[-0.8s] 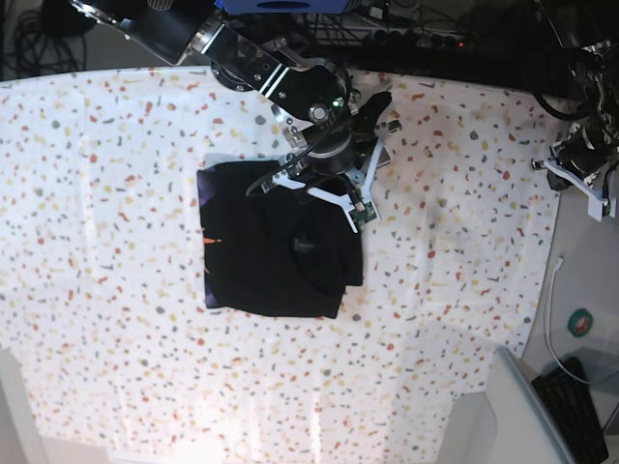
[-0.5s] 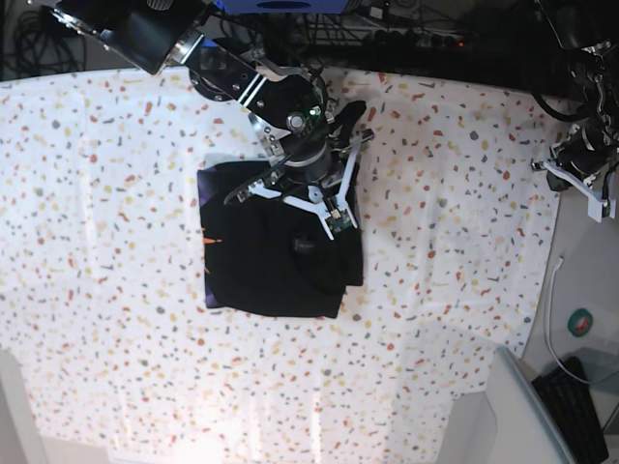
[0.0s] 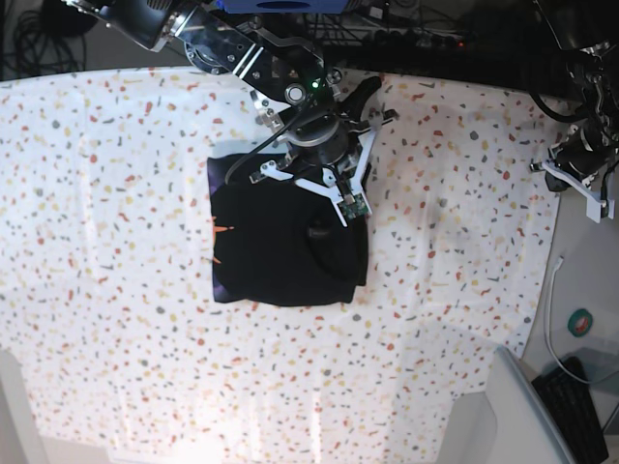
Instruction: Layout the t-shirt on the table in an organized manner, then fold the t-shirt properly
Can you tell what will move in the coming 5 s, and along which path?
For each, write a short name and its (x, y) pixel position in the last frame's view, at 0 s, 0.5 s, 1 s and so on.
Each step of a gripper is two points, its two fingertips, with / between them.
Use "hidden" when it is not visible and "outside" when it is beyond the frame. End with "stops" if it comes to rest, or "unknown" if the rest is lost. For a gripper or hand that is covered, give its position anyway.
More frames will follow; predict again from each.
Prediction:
black t-shirt: (288, 225) (288, 225) (288, 225) (288, 225) (288, 225) (288, 213) (283, 186) (265, 172) (250, 158) (252, 153) (255, 156)
robot's left gripper: (552, 188)/(552, 188) (521, 195)/(521, 195) (497, 237)/(479, 238) (402, 230)/(359, 233) (348, 229)/(307, 235) (341, 217)/(337, 217) (324, 219)/(324, 214) (282, 225)/(284, 220) (244, 213)/(245, 208) (256, 196)/(257, 192) (272, 216)/(273, 211)
robot's right gripper: (344, 188)/(340, 189) (347, 182)/(344, 183) (371, 177)/(335, 191) (268, 225)/(229, 230) (230, 227)/(192, 229) (159, 232)/(124, 226) (101, 241)/(69, 228) (104, 213)/(73, 202) (107, 211)/(76, 200) (112, 204)/(81, 192) (112, 204)/(81, 192)

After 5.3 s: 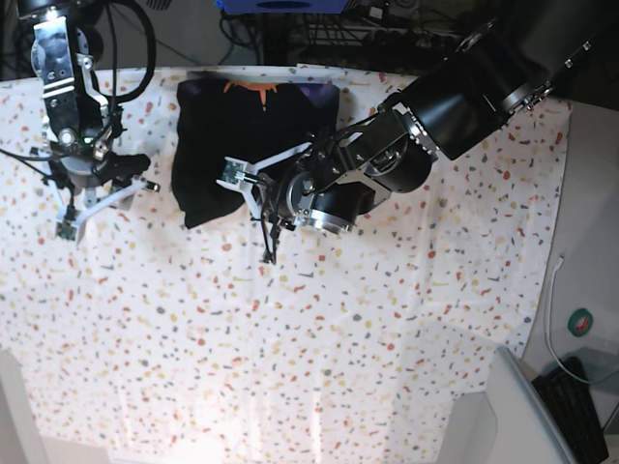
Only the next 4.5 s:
robot's left gripper: (259, 202)/(261, 197) (269, 208)/(270, 204) (252, 251)/(261, 200) (257, 297)/(256, 297) (264, 175)/(264, 175) (276, 140)/(276, 140) (354, 128)/(354, 128) outside outside outside
robot's right gripper: (112, 208)/(81, 197) (112, 207)/(81, 195) (112, 207)/(81, 195) (104, 202)/(90, 197) (211, 167)/(211, 167) (199, 136)/(199, 136) (136, 85)/(136, 85) outside outside outside

